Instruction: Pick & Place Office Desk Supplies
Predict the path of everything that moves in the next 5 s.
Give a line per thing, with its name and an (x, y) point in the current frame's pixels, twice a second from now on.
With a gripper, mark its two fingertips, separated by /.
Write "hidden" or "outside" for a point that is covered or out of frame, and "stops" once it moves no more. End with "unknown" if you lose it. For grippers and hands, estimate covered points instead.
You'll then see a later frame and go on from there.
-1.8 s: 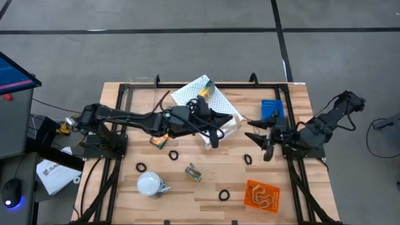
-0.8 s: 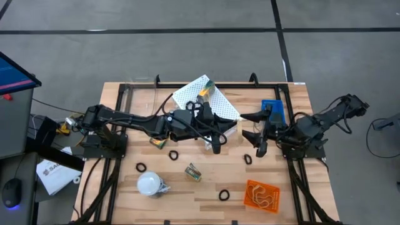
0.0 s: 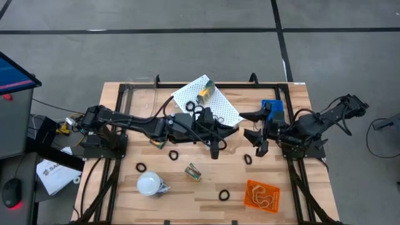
wide tan rubber band: (236, 142) (241, 136) (247, 158) (253, 179) (259, 192) (260, 195) stops
robot's left gripper: (236, 130)/(236, 130) (235, 132)/(236, 133) (220, 124)/(220, 129) (208, 115)/(208, 119) (209, 118)/(210, 123) (209, 118)/(210, 123) (209, 118)/(210, 123) (209, 120)/(210, 124) (193, 124)/(194, 128) (169, 122)/(173, 129) (164, 113)/(168, 121)
robot's right gripper: (237, 128)/(239, 115) (240, 124)/(240, 124) (241, 133)/(241, 132) (255, 164)/(255, 164) (266, 194)/(266, 194) (263, 196)/(263, 196) (263, 194)/(266, 193) (263, 188)/(270, 184) (262, 167)/(268, 164) (259, 148)/(265, 145) (243, 131)/(248, 127)

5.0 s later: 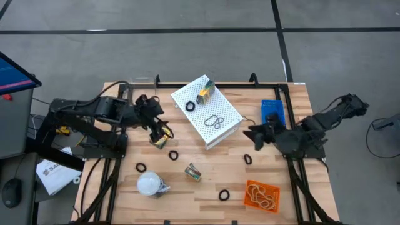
thin grey rubber band: (214, 121) (214, 121) hidden hidden hidden hidden hidden hidden (263, 177) (263, 178) (266, 188)
robot's left gripper: (164, 113)/(168, 121) (162, 110)/(165, 118) (164, 109)/(167, 117) (165, 109)/(168, 117) (165, 109)/(168, 117) (166, 109)/(168, 117) (166, 109)/(169, 117) (173, 102)/(176, 110) (189, 100)/(192, 108) (195, 102)/(198, 109) (196, 102)/(198, 110)
robot's right gripper: (243, 131)/(248, 127) (218, 118)/(225, 116) (214, 121)/(223, 119) (215, 122)/(220, 120) (216, 125)/(221, 124) (218, 123)/(219, 123) (222, 120)/(222, 120) (250, 142)/(250, 142) (272, 175)/(272, 175) (272, 183)/(272, 183) (271, 195)/(271, 195)

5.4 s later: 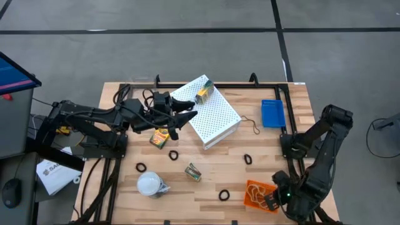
robot's left gripper: (196, 104)/(198, 112) (196, 104)/(198, 112) (196, 105)/(198, 113) (196, 105)/(198, 113) (196, 107)/(198, 115) (197, 107)/(198, 116) (197, 108)/(198, 116) (197, 108)/(198, 116) (196, 110)/(197, 119) (196, 111)/(197, 120) (194, 103)/(195, 111)
robot's right gripper: (275, 198)/(275, 198) (269, 199)/(272, 197) (261, 196)/(270, 193) (264, 194)/(273, 191) (265, 198)/(274, 195) (268, 197)/(269, 197) (263, 198)/(272, 195) (258, 165)/(267, 163) (251, 133)/(258, 130) (255, 135)/(259, 130) (256, 135)/(261, 130)

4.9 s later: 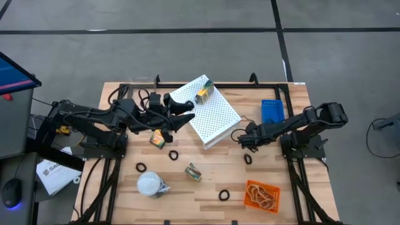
thin brown rubber band: (252, 124) (252, 124) (252, 124) (252, 125) (251, 127) (250, 130) (250, 139) (253, 149) (251, 166) (258, 186) (261, 193)
robot's left gripper: (194, 106)/(195, 114) (190, 95)/(190, 102) (194, 98)/(195, 104) (198, 101)/(198, 106) (198, 101)/(198, 106) (198, 101)/(198, 106) (198, 102)/(198, 107) (198, 108)/(198, 114) (198, 119)/(197, 128) (196, 136)/(193, 145) (195, 143)/(192, 154)
robot's right gripper: (258, 135)/(262, 131) (252, 133)/(258, 131) (257, 135)/(263, 134) (253, 132)/(259, 131) (254, 131)/(259, 130) (254, 134)/(255, 134) (250, 142)/(250, 142) (254, 147)/(254, 147) (254, 163)/(254, 163) (262, 187)/(262, 187) (269, 198)/(269, 198)

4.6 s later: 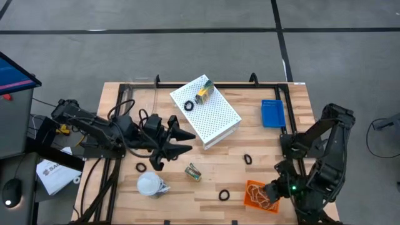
robot's left gripper: (195, 138)/(192, 148) (195, 143)/(192, 154) (195, 143)/(192, 154) (195, 143)/(192, 154) (195, 145)/(191, 155) (195, 145)/(191, 155) (194, 146)/(190, 156) (169, 170)/(167, 178) (186, 127)/(188, 136) (195, 108)/(201, 119) (185, 97)/(194, 113)
robot's right gripper: (263, 190)/(263, 190) (271, 197)/(271, 197) (266, 198)/(266, 198) (260, 194)/(262, 194) (253, 193)/(259, 191) (246, 189)/(252, 187) (239, 164)/(242, 162) (247, 141)/(249, 138) (246, 135)/(249, 132) (247, 139)/(250, 136) (247, 139)/(249, 136)

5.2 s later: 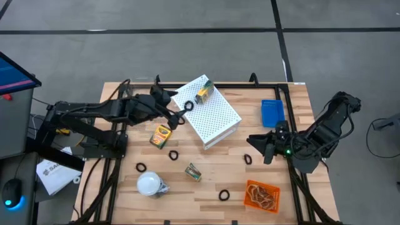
yellow and green crayon box: (204, 92) (204, 92) (204, 92) (204, 92) (196, 90) (174, 84) (152, 78) hidden hidden hidden hidden
robot's left gripper: (179, 93)/(188, 109) (195, 96)/(206, 111) (193, 89)/(207, 99) (196, 86)/(209, 94) (202, 91)/(210, 95) (204, 85)/(207, 87) (156, 74)/(160, 76) (138, 92)/(141, 93) (134, 99)/(138, 99) (130, 98)/(137, 98) (150, 97)/(157, 100)

